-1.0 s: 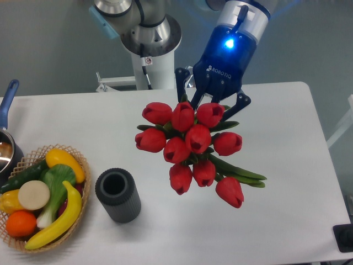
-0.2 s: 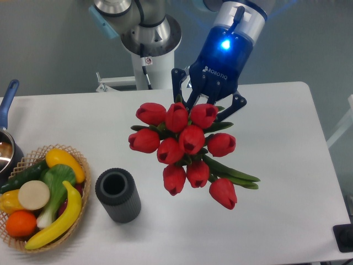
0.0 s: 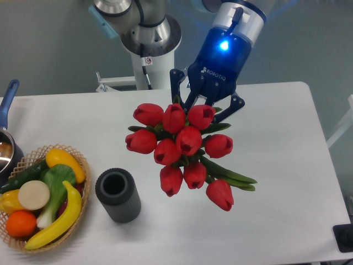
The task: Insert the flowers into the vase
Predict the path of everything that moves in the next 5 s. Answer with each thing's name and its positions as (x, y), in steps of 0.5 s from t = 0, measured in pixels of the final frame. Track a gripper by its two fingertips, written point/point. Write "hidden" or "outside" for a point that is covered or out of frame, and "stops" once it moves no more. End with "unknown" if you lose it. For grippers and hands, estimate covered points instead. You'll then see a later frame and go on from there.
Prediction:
red tulip bouquet: (186, 149) (146, 172) (77, 182) (57, 170) (55, 164) (66, 171) (72, 176) (77, 181) (81, 185) (92, 189) (97, 179)
gripper: (191, 142)/(177, 135) (163, 163)/(150, 155) (114, 183)/(104, 173) (90, 178)/(84, 167) (80, 177)/(75, 165) (88, 182)/(82, 171) (95, 184)/(90, 173) (102, 184)/(97, 174) (104, 187)/(98, 176) (111, 193)/(99, 170) (134, 192)/(115, 163)

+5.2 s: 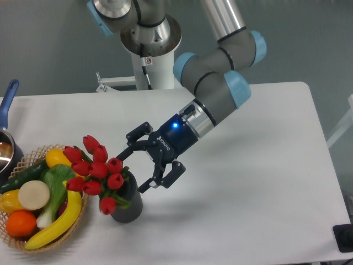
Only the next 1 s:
gripper: (140, 190)/(120, 161) (161, 186)/(139, 161) (236, 152)/(206, 138)

